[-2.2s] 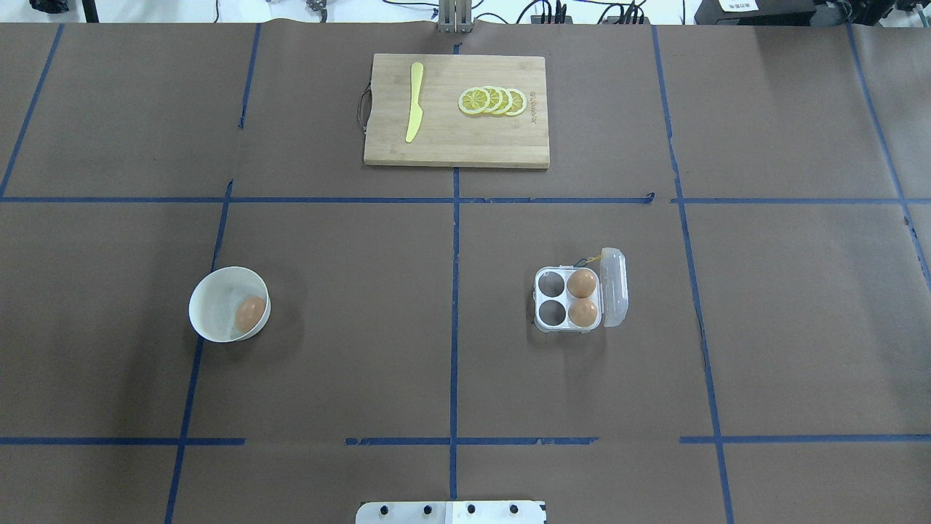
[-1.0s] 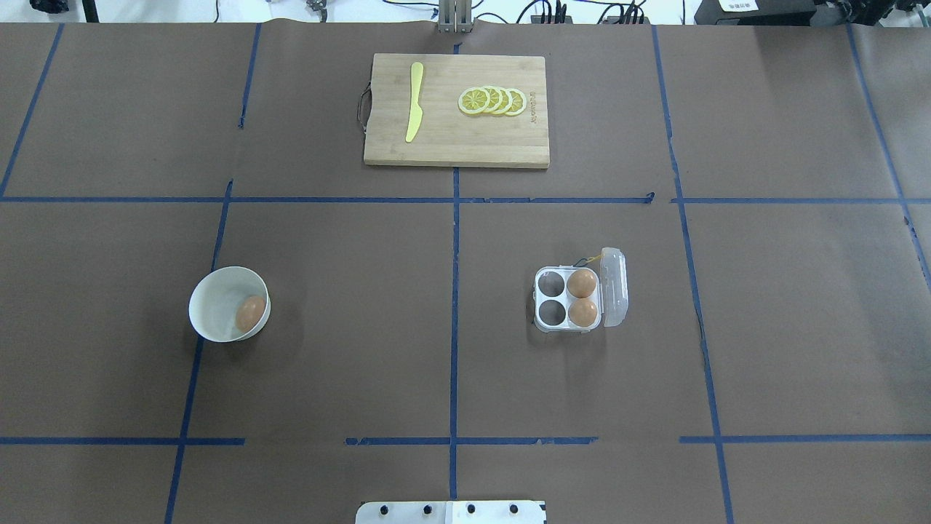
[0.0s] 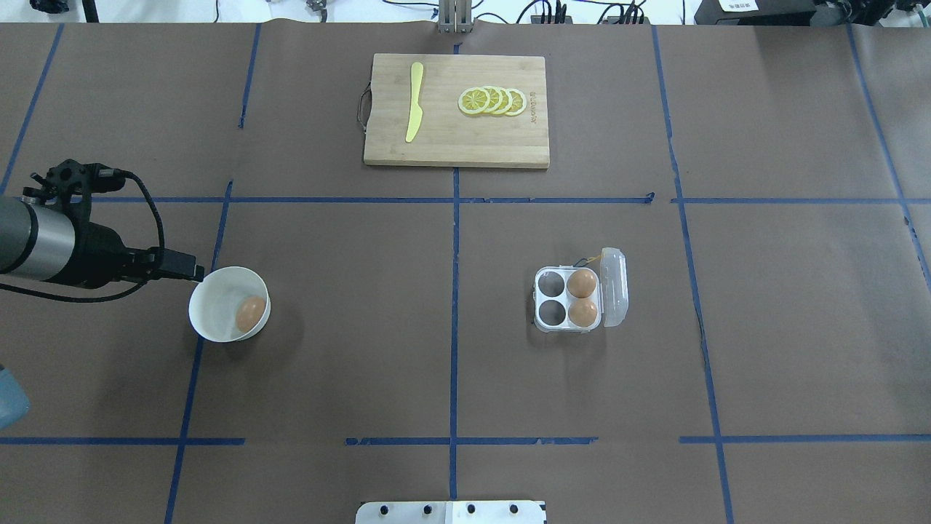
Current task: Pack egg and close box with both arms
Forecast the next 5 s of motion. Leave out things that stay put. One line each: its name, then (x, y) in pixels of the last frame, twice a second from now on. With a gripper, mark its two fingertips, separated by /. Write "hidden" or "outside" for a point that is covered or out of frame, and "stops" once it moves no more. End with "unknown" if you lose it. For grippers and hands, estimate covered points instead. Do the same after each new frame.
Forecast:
brown egg: (250, 313) (250, 313) (250, 313) (250, 313) (250, 314) (249, 316) (246, 316) (235, 304) (236, 291) (352, 279) (468, 266)
robot's left gripper: (164, 277)/(213, 276) (197, 286)/(242, 287) (212, 296)/(254, 298) (221, 301)/(263, 304) (222, 306)/(263, 309) (225, 312)/(265, 315) (230, 313)/(263, 315) (235, 310)/(260, 312) (222, 288)/(247, 289) (347, 250)/(373, 249) (493, 266)/(519, 267)

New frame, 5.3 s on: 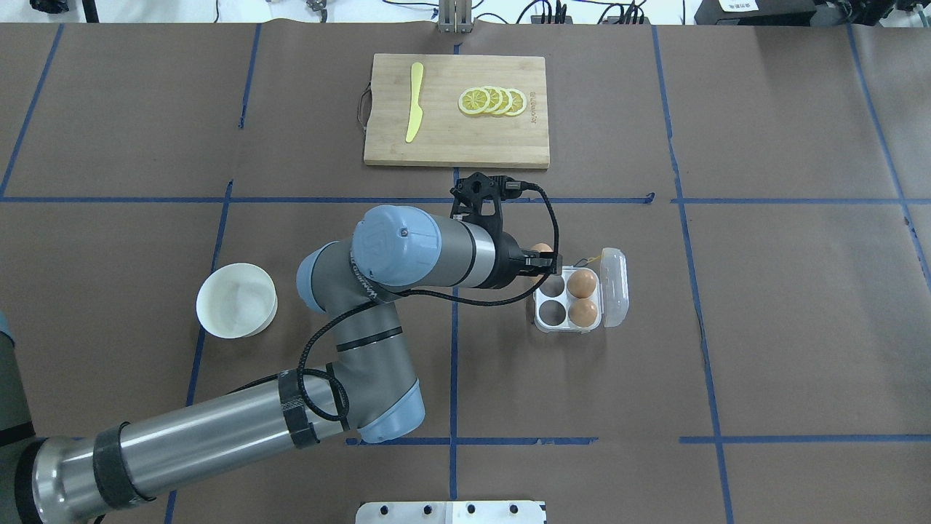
brown egg: (541, 258) (556, 276) (553, 306) stops
robot's left gripper: (532, 266)/(558, 267) (544, 281)/(570, 283) (539, 285)/(579, 285) (504, 253)/(557, 248) (419, 223)/(472, 216) (288, 152)/(346, 151) (188, 108)/(247, 115) (155, 111)/(213, 123) (84, 118)/(141, 134) outside/(15, 127) outside
robot's right gripper: outside outside outside outside (817, 198)/(869, 208) (687, 244)/(721, 253) (631, 284)/(631, 284) (525, 293)/(525, 293) (474, 272)/(490, 273) (583, 194)/(640, 193) (800, 166)/(863, 151)

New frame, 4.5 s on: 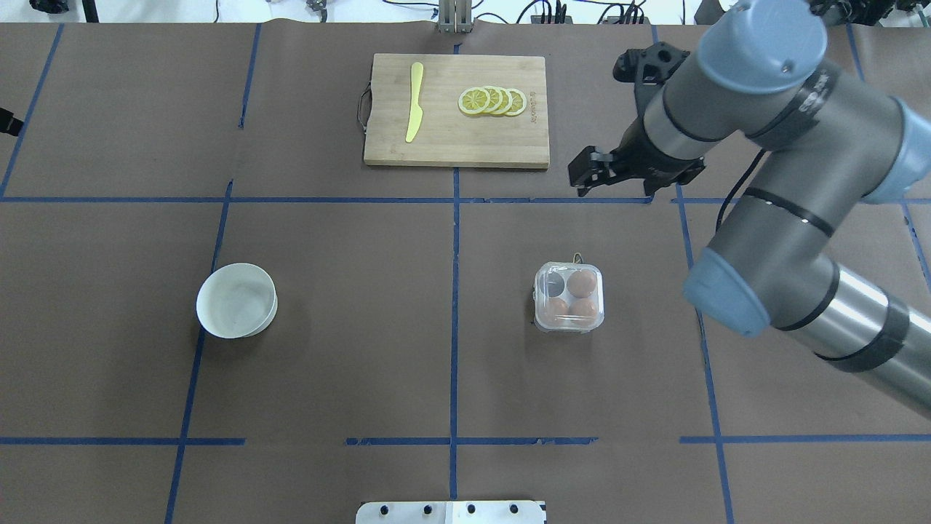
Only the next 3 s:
robot's left gripper: outside/(15, 127) outside outside outside outside outside outside
robot's right gripper: (583, 194)/(640, 193) (800, 166)/(863, 151) outside outside outside stops

